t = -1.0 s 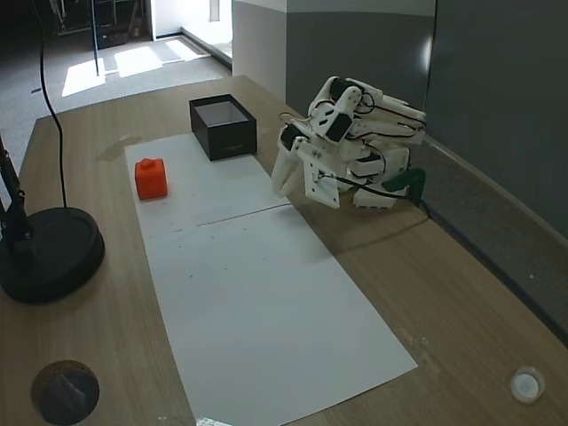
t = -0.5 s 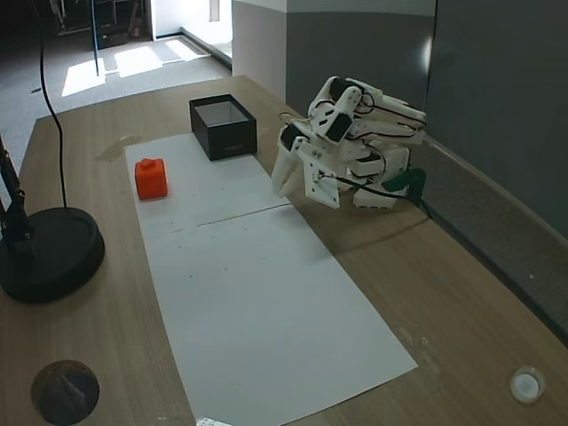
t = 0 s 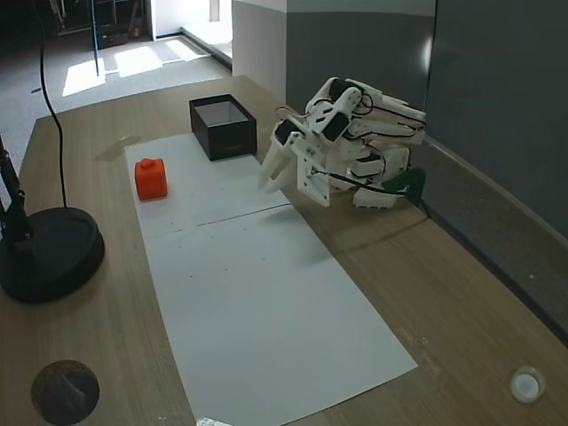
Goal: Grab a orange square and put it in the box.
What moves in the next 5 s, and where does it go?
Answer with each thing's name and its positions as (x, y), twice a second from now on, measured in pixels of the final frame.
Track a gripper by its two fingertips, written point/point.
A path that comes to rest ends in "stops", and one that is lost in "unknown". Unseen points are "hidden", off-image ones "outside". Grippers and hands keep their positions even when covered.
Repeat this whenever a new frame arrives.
orange cube: (151, 178) (151, 178) (151, 178) (151, 178) (151, 178) (151, 178) (151, 178) (155, 178) (157, 80) (199, 62) (218, 89)
white robot gripper: (260, 187)/(267, 193) (239, 144)/(246, 155) (218, 63)/(236, 110) (172, 93)/(214, 119) (143, 134)/(190, 148) (125, 167)/(170, 175) (121, 180)/(166, 186) (141, 183)/(166, 185) (146, 79)/(164, 90) (189, 63)/(206, 72) (206, 89)/(227, 94)

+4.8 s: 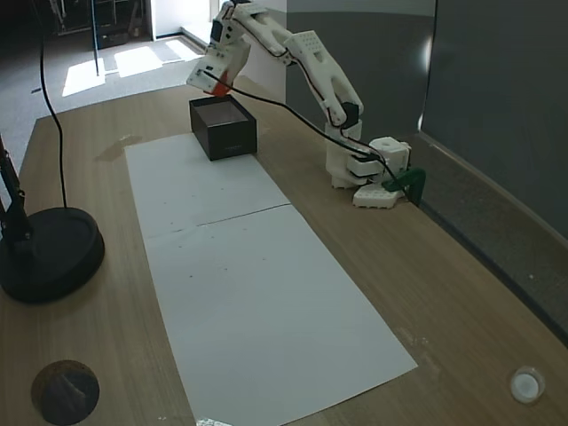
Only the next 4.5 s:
orange cube: (217, 82) (219, 101) (220, 120) (220, 124) stops
white robot gripper: (207, 86)/(225, 91) (204, 93)/(228, 99) (202, 99)/(231, 106) (190, 67)/(207, 72) (217, 42)/(222, 45) (269, 40)/(271, 44) (268, 45)/(268, 51) (254, 62)/(254, 68) (254, 91)/(255, 97) (239, 160)/(244, 163)

